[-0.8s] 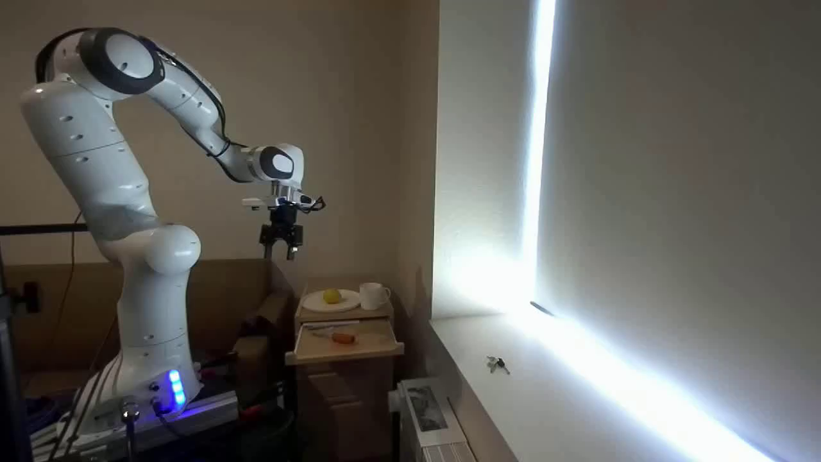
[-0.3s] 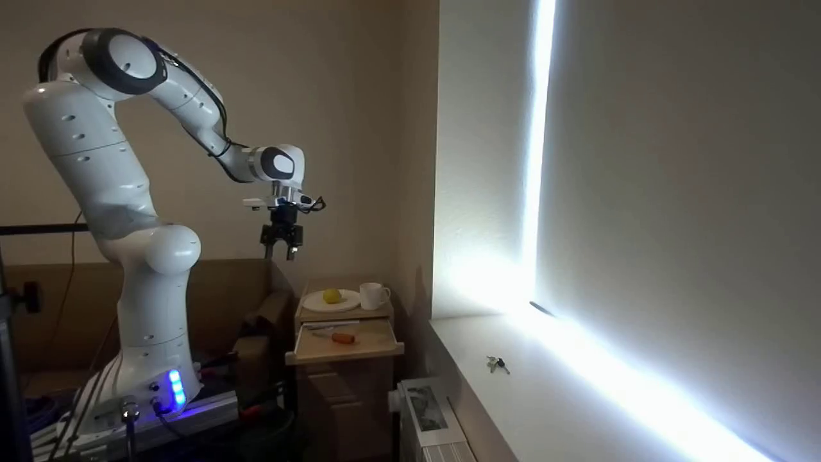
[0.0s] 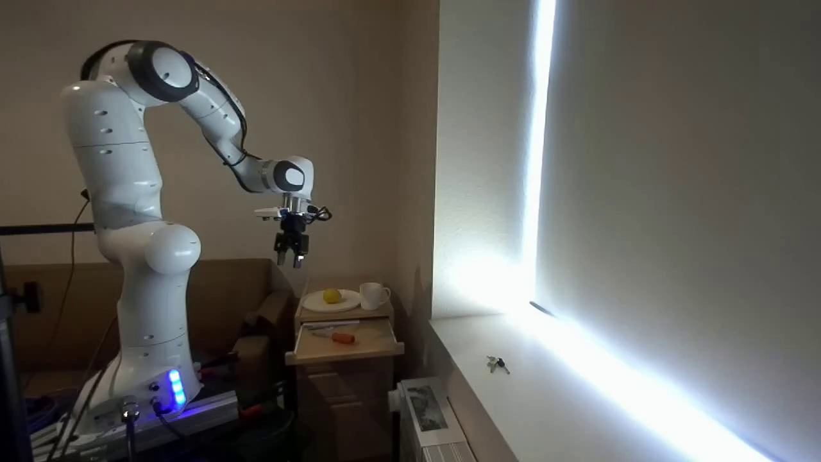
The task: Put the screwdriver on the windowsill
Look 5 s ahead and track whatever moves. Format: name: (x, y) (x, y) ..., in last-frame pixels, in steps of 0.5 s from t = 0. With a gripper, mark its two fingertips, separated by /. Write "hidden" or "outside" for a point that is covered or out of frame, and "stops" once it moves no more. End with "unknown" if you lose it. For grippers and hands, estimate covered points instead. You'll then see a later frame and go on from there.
orange-handled screwdriver: (336, 338) (336, 338) (336, 338) (336, 338) (336, 338) (336, 338) (336, 338) (336, 338) (337, 339) (347, 344) (355, 362)
gripper: (298, 268)/(282, 266) (312, 298)/(306, 294) (311, 302)/(308, 297) (322, 313)/(329, 306) (333, 329)/(344, 321) (333, 334)/(344, 326) (331, 341)/(345, 333) (332, 343)/(342, 338) (337, 344)/(342, 341) (346, 348)/(352, 345) (350, 366)/(359, 363)

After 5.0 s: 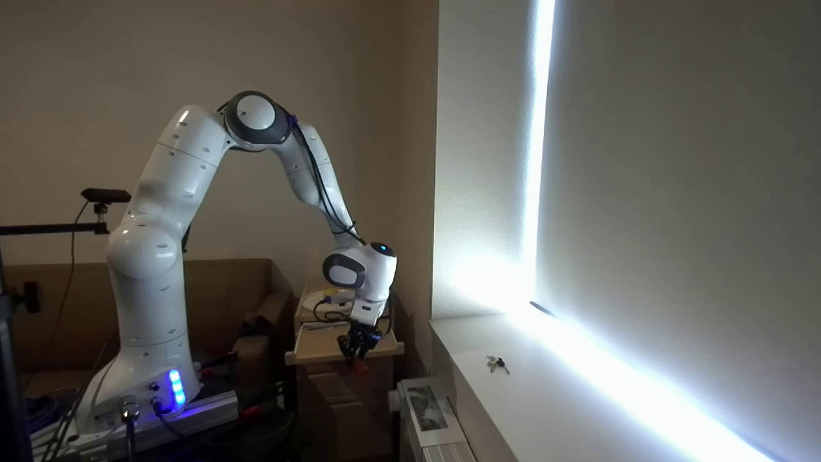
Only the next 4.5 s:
orange-handled screwdriver: (355, 362) (376, 360) (406, 356) (450, 351) (453, 343) (464, 323) (464, 329) (470, 340) (475, 346) (477, 346)
gripper: (350, 366)/(359, 363) (350, 353)/(360, 349) (407, 361)/(417, 357) (448, 350)/(460, 347) (448, 344)/(460, 344) (463, 322)/(474, 321) (460, 330)/(470, 330) (462, 343)/(472, 345) (472, 347)/(482, 350) (469, 343)/(489, 348)

